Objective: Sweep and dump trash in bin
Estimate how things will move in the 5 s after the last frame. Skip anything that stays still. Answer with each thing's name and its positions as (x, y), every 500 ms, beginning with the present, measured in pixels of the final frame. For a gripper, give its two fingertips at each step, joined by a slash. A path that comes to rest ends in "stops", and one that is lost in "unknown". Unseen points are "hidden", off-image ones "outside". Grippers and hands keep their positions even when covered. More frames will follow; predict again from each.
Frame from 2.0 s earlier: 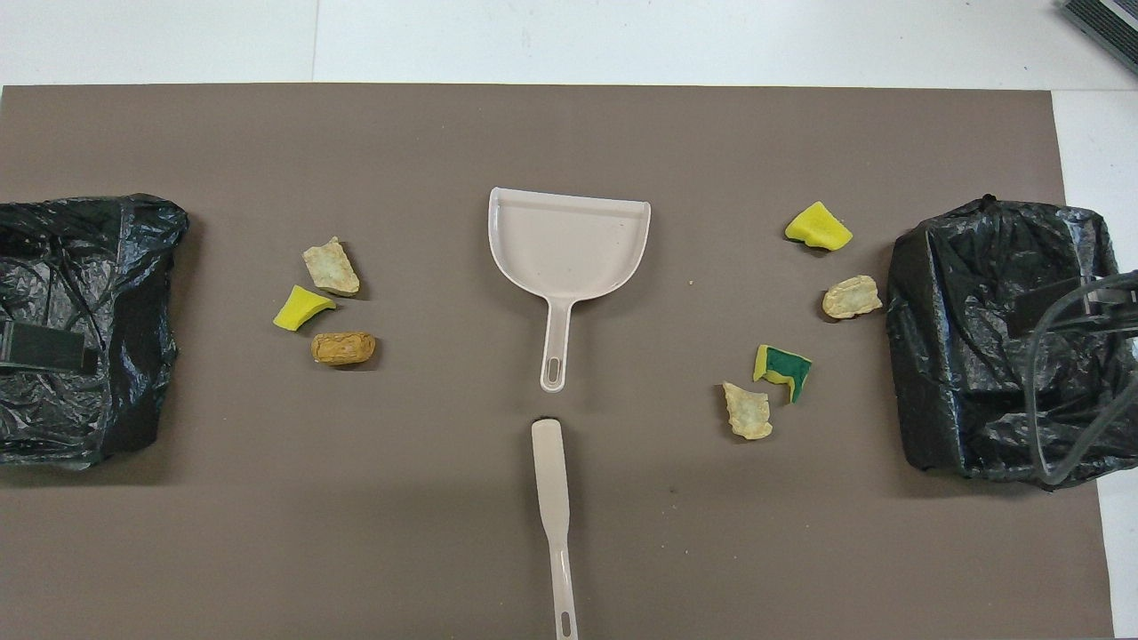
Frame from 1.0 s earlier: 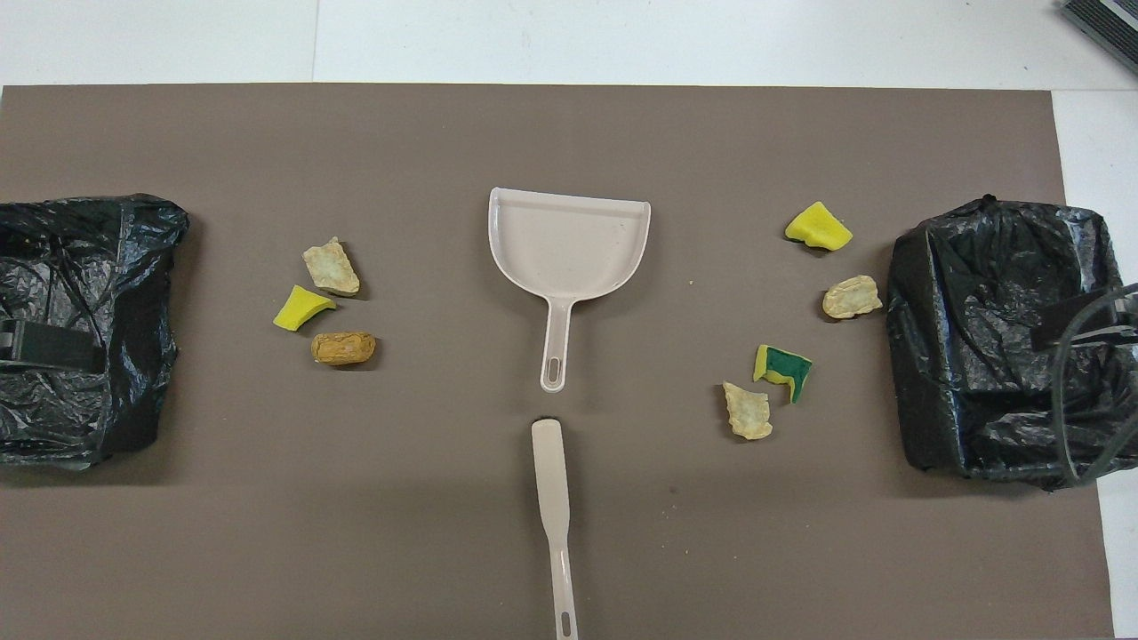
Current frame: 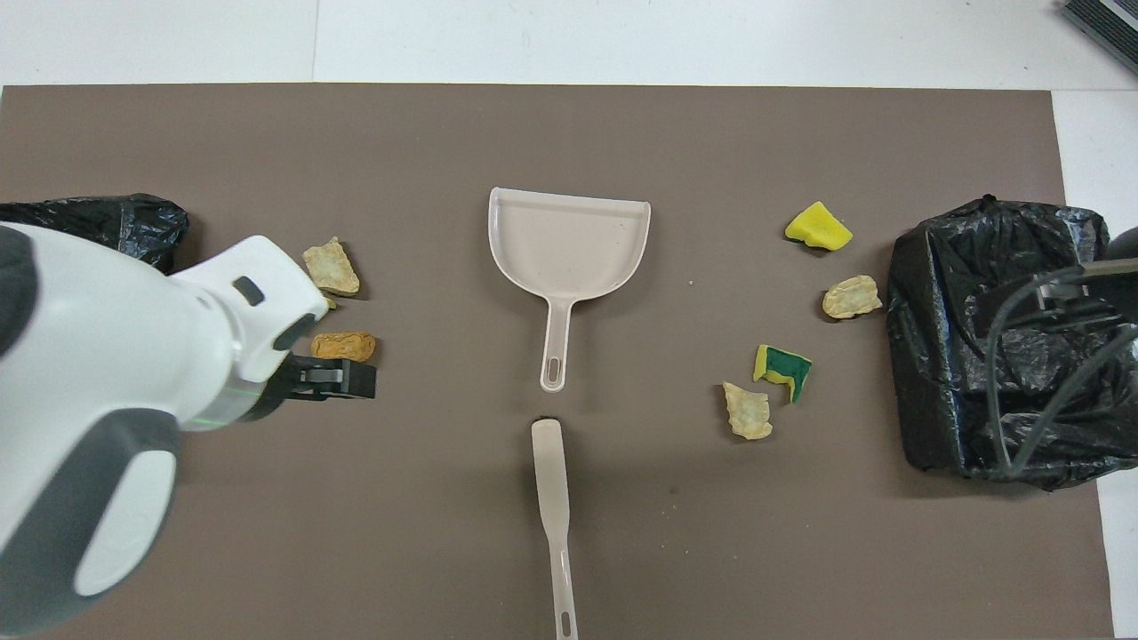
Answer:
beige dustpan: (567, 263) (567, 263) (567, 263) (567, 263) (567, 263) (564, 263) (567, 263) (572, 263) (577, 250) (583, 228) (587, 243)
beige hand brush: (555, 523) (555, 523) (555, 523) (555, 523) (555, 523) (555, 523) (555, 523) (541, 528) (493, 524) (392, 481) (248, 411)
robot's left gripper: (358, 385)/(266, 383) (506, 473)/(427, 469) (579, 563)/(509, 556) (584, 565)/(516, 557) (588, 563)/(522, 557) (582, 560)/(529, 555) (576, 560)/(531, 556) (558, 556)/(539, 554) (504, 552)/(485, 551) (422, 516)/(401, 517) (245, 437)/(224, 440)
robot's right gripper: (1084, 318)/(980, 324) (921, 269)/(831, 277) (766, 274)/(684, 271) (668, 293)/(595, 280) (607, 330)/(543, 311) (593, 356)/(549, 344) (593, 351)/(541, 338) (578, 354)/(538, 345) (572, 341)/(550, 337) (638, 303)/(615, 307) (668, 308)/(651, 323)

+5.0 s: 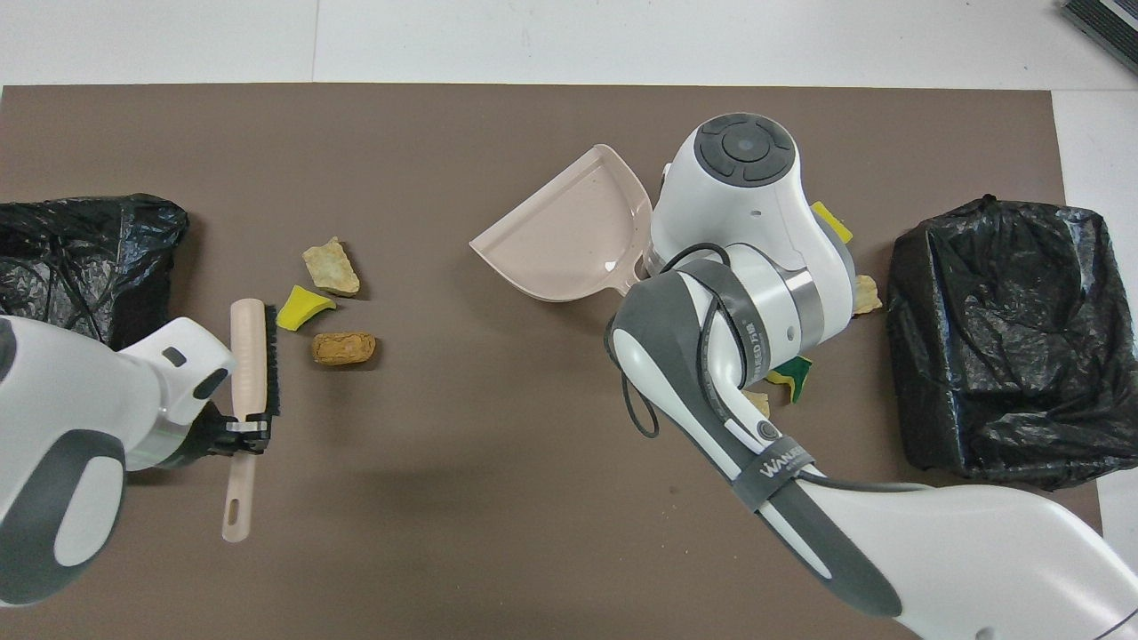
beige dustpan: (585, 238) (606, 290) (621, 330) (623, 344) (619, 345) (613, 346) (603, 347) (603, 348) (608, 355) (606, 356) (597, 353)
beige hand brush: (249, 412) (235, 394) (272, 386) (364, 392) (440, 404) (496, 410) (531, 405) (413, 352) (280, 290) (269, 283) (368, 309)
pale bread chunk with orange crust: (331, 267) (331, 267) (337, 262) (345, 256) (347, 258) (347, 258) (347, 258) (347, 258) (347, 258) (347, 258) (429, 276)
yellow sponge wedge: (302, 308) (302, 308) (321, 303) (379, 295) (455, 292) (490, 290) (496, 297) (496, 297) (496, 297) (496, 297) (505, 308)
brown bread roll: (343, 348) (343, 348) (355, 347) (403, 346) (479, 348) (523, 351) (597, 338) (598, 340) (604, 350) (605, 350) (595, 349)
robot's left gripper: (262, 444)/(241, 447) (209, 405)/(188, 409) (278, 408)/(259, 413) (390, 414)/(372, 419) (460, 430)/(442, 433) (512, 435)/(494, 437) (543, 434)/(525, 434) (428, 385)/(408, 386) (280, 322)/(260, 319) (258, 310)/(240, 306) (366, 336)/(349, 332)
robot's right gripper: (664, 310)/(646, 323) (710, 302)/(701, 323) (727, 310)/(729, 333) (725, 316)/(727, 339) (720, 316)/(723, 339) (714, 318)/(716, 341) (706, 320)/(708, 343) (704, 323)/(706, 345) (712, 342)/(711, 365) stops

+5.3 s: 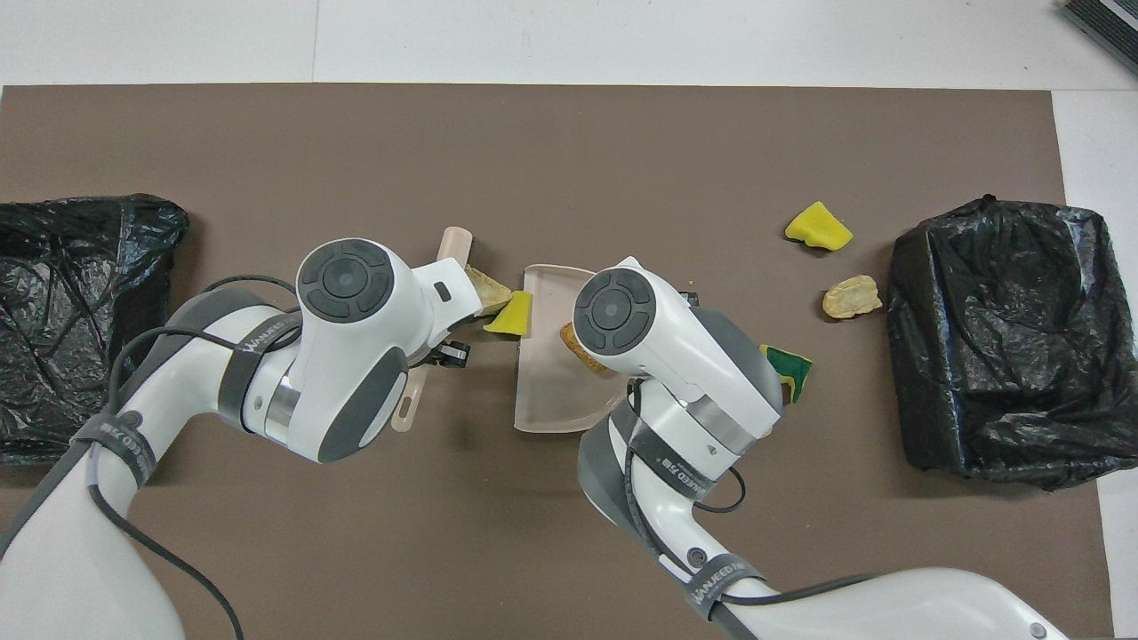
beige dustpan: (590, 352) (577, 343) (599, 325) (672, 315) (781, 302) (931, 292) (1057, 313) (1098, 343) (1132, 359) (1136, 357) (1136, 352)
beige hand brush: (432, 325) (472, 355) (438, 363) (444, 406) (522, 460) (553, 497) stops
pale bread chunk with orange crust: (482, 288) (543, 306) (558, 295) (627, 287) (732, 273) (883, 258) (1016, 279) (1040, 308) (977, 304) (964, 302) (964, 302)
yellow sponge wedge: (510, 315) hidden (606, 295) (680, 279) (789, 266) (943, 258) (1081, 280) (1110, 304) (1123, 325) (1136, 327) hidden
brown bread roll: (589, 348) (587, 350) (611, 333) (686, 321) (798, 310) (947, 306) (1083, 327) (1094, 354) (1001, 409) (982, 420) (982, 420)
robot's left gripper: (435, 355)/(418, 350) (479, 389)/(462, 383) (440, 392)/(421, 388) (445, 441)/(423, 443) (539, 494)/(519, 494) (564, 522)/(545, 524) (566, 526)/(548, 528) (566, 523)/(539, 526) (573, 505)/(512, 514) (502, 393)/(435, 414) (376, 358)/(304, 375)
robot's right gripper: (694, 344)/(692, 366) (677, 340)/(674, 362) (705, 313)/(705, 335) (790, 289)/(792, 313) (906, 272)/(911, 298) (1082, 281)/(1084, 308) outside outside outside outside outside

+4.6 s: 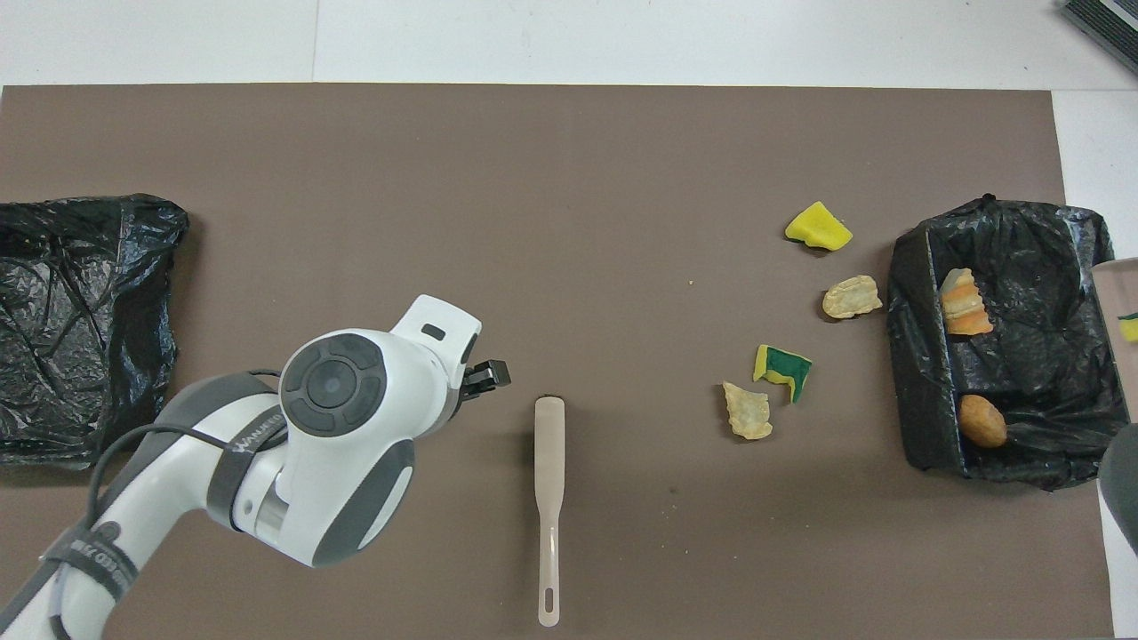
beige dustpan: (1136, 356) (1136, 351) (1136, 350) (1118, 348) (1051, 341) (952, 331) (896, 280) (846, 240) (715, 243) (607, 250) (566, 252)
yellow sponge wedge: (1136, 327) hidden (1049, 334) hidden hidden (1045, 336) (1045, 336) hidden (1045, 336) stops
robot's left gripper: (483, 377)/(416, 400) (354, 362)/(280, 376) (256, 357)/(176, 362) (202, 352)/(110, 356) (130, 366)/(25, 373) (123, 366)/(15, 372) (104, 360)/outside (101, 359)/outside stops
robot's right gripper: outside outside outside outside outside (1118, 329)/(1116, 358) (1030, 338)/(1015, 363) (924, 356)/(899, 369) (767, 359)/(741, 364) (617, 361)/(593, 361) (571, 337)/(548, 335)

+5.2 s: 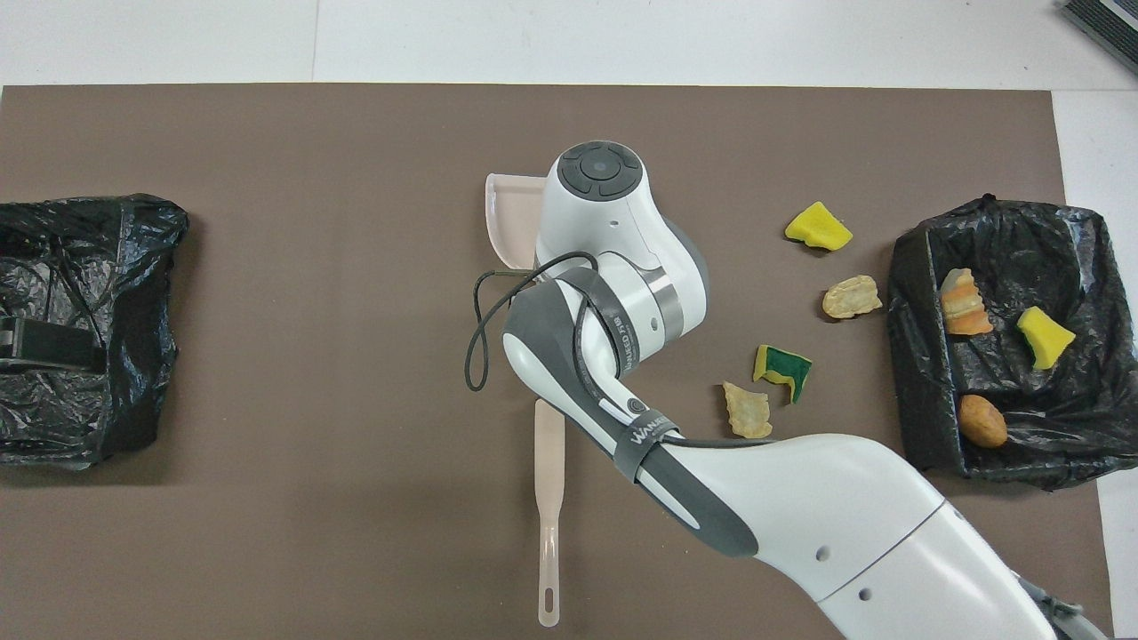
beige dustpan: (565, 251) (565, 251) (565, 251) (565, 251) (565, 251) (565, 251) (565, 251) (565, 251) (565, 251) (559, 241) (547, 223)
beige hand brush: (549, 503) (549, 503) (549, 503) (549, 503) (549, 503) (548, 503) (561, 494) (633, 475) (754, 428) (856, 354) (887, 303)
robot's left gripper: (93, 359)/outside (92, 359)/outside (97, 336)/outside (211, 252)/(116, 252) (279, 185)/(195, 189) (460, 211)/(386, 204) (567, 253)/(499, 240) (596, 302)/(533, 291) (599, 322)/(535, 316) (563, 321)/(541, 319) (521, 304)/(499, 297)
robot's right gripper: (570, 336)/(548, 334) (588, 323)/(530, 318) (594, 365)/(523, 363) (572, 476)/(499, 471) (583, 534)/(514, 526) (565, 552)/(526, 548) (555, 542)/(537, 540) (629, 524)/(610, 519) (765, 469)/(744, 467) (893, 391)/(873, 396) (932, 321)/(913, 329)

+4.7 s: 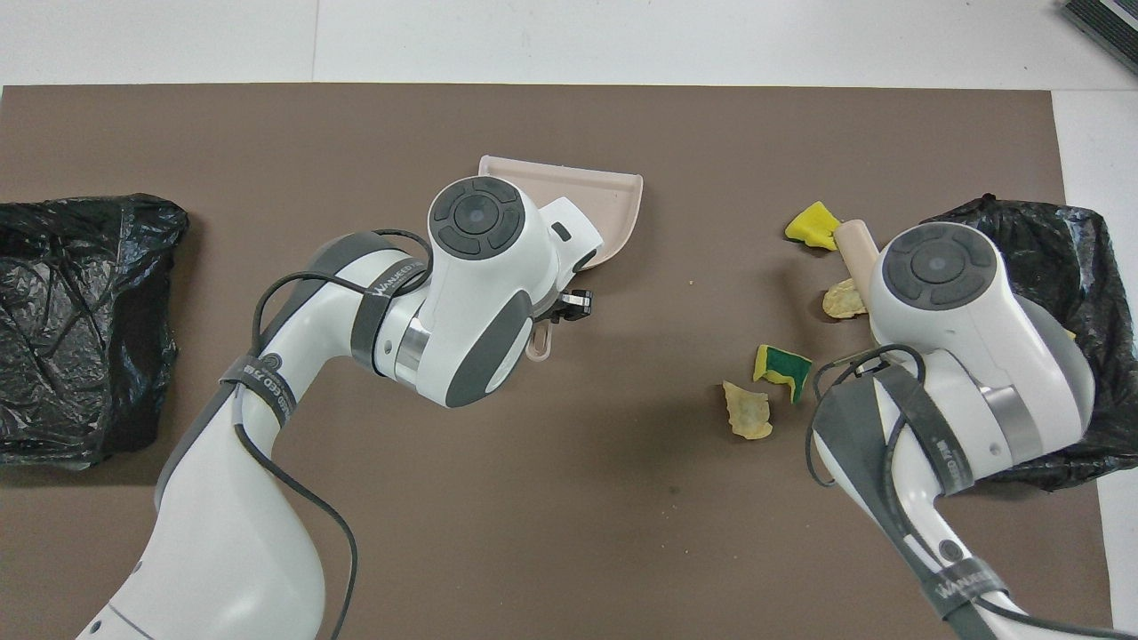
beige dustpan: (557, 236) (542, 217) (533, 258) (527, 297) (525, 327) (522, 342) stops
beige hand brush: (885, 327) (887, 292) (846, 306) (803, 319) (743, 336) (662, 366) (621, 391) (684, 407) (797, 434) (794, 455) (754, 459)
yellow sponge chunk: (818, 226) (818, 226) (789, 235) (753, 244) (694, 261) (617, 287) (561, 309) (546, 316) stops
oval pale bread piece: (852, 297) (852, 297) (829, 306) (798, 319) (773, 331) hidden hidden hidden (749, 340) (743, 337) (735, 330)
green and yellow sponge piece: (782, 370) (782, 370) (782, 370) (782, 370) hidden hidden hidden hidden (782, 370) (767, 369) (739, 362)
squarish pale bread piece: (747, 411) (747, 411) (747, 411) (747, 411) (747, 411) hidden hidden hidden (747, 411) (740, 408) (723, 401)
robot's left gripper: (554, 313)/(532, 311) (497, 307)/(476, 297) (445, 316)/(433, 297) (428, 334)/(422, 313) (423, 360)/(418, 339) (421, 379)/(417, 357) stops
robot's right gripper: (925, 361)/(904, 368) (922, 320)/(904, 328) (889, 328)/(872, 336) (837, 349)/(820, 355) (771, 367)/(754, 373) (684, 402)/(667, 407) (617, 429)/(600, 431) (712, 456)/(693, 455) (801, 479)/(781, 472) (818, 514)/(800, 506) (752, 505)/(734, 498)

